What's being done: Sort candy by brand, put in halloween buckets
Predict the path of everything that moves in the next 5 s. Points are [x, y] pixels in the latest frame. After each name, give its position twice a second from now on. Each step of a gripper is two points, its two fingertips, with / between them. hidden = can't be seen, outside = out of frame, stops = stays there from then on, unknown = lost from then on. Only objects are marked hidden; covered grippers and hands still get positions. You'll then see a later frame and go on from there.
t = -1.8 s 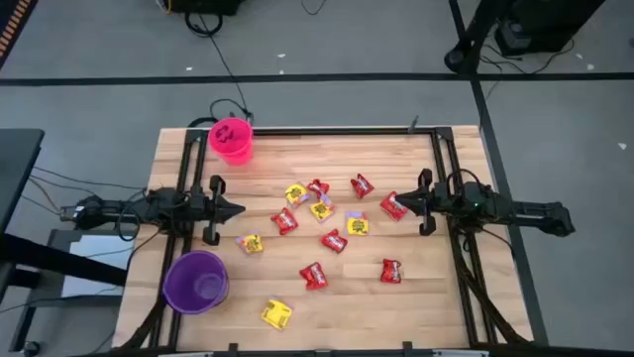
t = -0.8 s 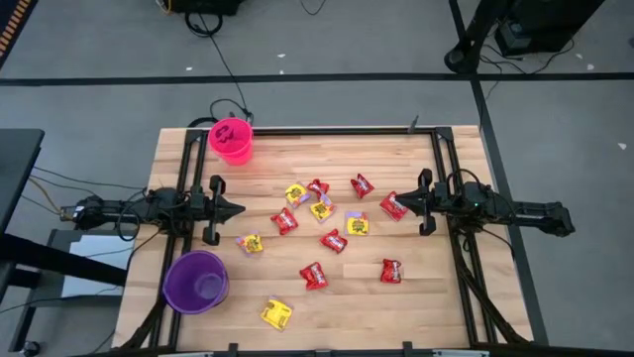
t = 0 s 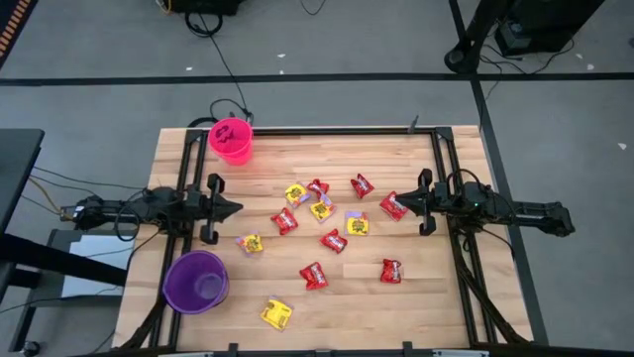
robot's left gripper: [244, 208]/[244, 209] [246, 202]/[246, 203] [259, 176]/[259, 177] [269, 187]/[269, 188] [260, 222]/[260, 222] [249, 231]/[258, 235] [242, 234]/[251, 243] [249, 239]/[257, 248] [249, 243]/[255, 252] [256, 238]/[256, 238] [275, 192]/[275, 192]
robot's right gripper: [395, 199]/[395, 196] [396, 197]/[396, 194] [399, 186]/[399, 184] stops

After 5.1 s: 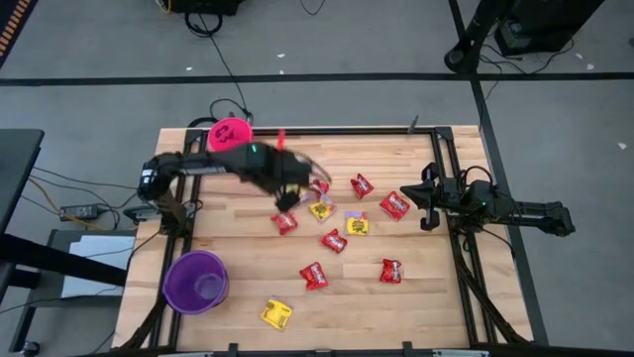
yellow candy packet: hidden hidden hidden [229, 130] [228, 134] [235, 144] stops
robot's left gripper: [274, 176]/[274, 176] [244, 115]/[244, 115] [233, 113]/[233, 113] [233, 128]/[233, 128] [230, 130]/[231, 131] [223, 129]/[229, 132] [243, 107]/[250, 110] [277, 145]/[284, 152] [291, 175]/[296, 182] [298, 184]/[304, 191] [297, 186]/[305, 196]

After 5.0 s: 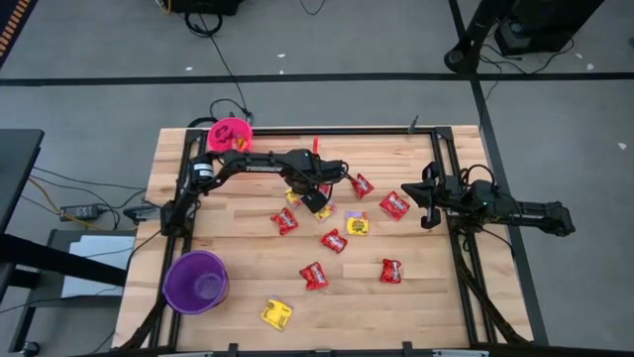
yellow candy packet: [296, 194] [296, 194] hidden hidden hidden hidden [251, 115] [239, 129] [230, 140] [233, 141] [237, 142]
robot's left gripper: [297, 186]/[305, 196] [295, 193]/[303, 202] [297, 196]/[301, 201] [300, 185]/[301, 185] [288, 130]/[289, 130] [243, 84]/[243, 84] [249, 104]/[249, 104] [233, 129]/[233, 129] [233, 134]/[234, 134] [226, 132]/[233, 135] [238, 114]/[246, 118]

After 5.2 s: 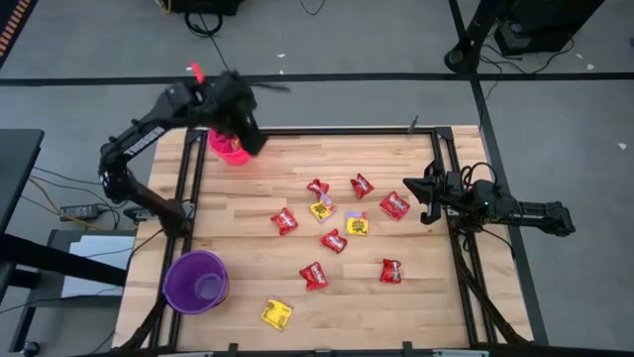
robot's left gripper: [251, 132]/[258, 138] [277, 211]/[278, 221] [277, 267]/[275, 277] [280, 291]/[275, 310] [283, 292]/[278, 315] [279, 297]/[274, 319] [275, 304]/[272, 317] [282, 313]/[282, 314] [304, 250]/[304, 250] [304, 155]/[304, 155] [276, 104]/[276, 104]
robot's right gripper: [403, 181]/[403, 180] [402, 184]/[402, 183] [401, 185]/[401, 184] [401, 189]/[401, 188] stops

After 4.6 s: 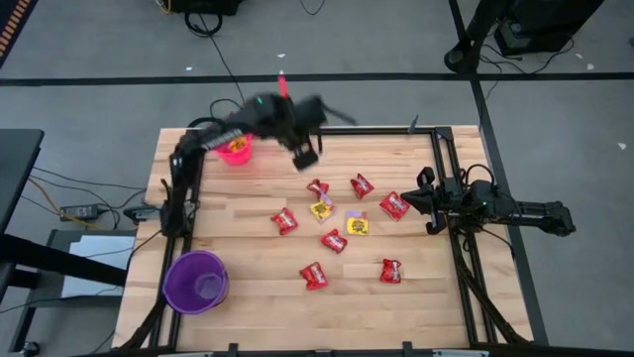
yellow candy packet: hidden hidden [253, 99] [237, 121] [227, 137] hidden hidden hidden [236, 145] stops
robot's left gripper: [299, 138]/[299, 138] [271, 99]/[271, 99] [255, 97]/[255, 97] [237, 119]/[237, 119] [230, 133]/[230, 133] [220, 132]/[226, 137] [237, 135]/[244, 140] [267, 181]/[273, 187] [274, 206]/[280, 216] [282, 206]/[290, 218] [280, 215]/[287, 226]

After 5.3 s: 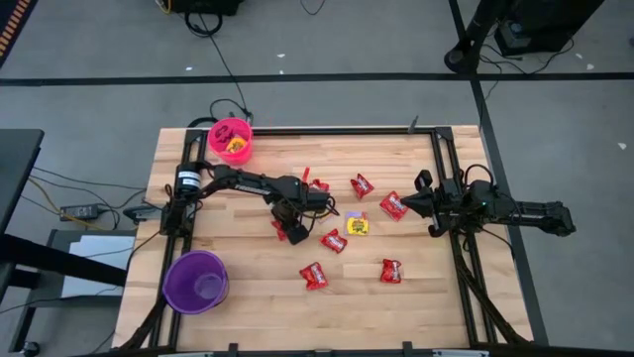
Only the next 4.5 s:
red candy packet: [283, 227] [284, 224] [248, 218] hidden hidden hidden hidden [208, 283] stops
robot's left gripper: [282, 222]/[285, 226] [283, 219]/[284, 220] [248, 213]/[249, 214] [218, 246]/[219, 246] [201, 266]/[201, 266] [197, 281]/[197, 281] [182, 273]/[192, 280] [227, 238]/[237, 243] [283, 227]/[291, 235] [304, 257]/[311, 267]

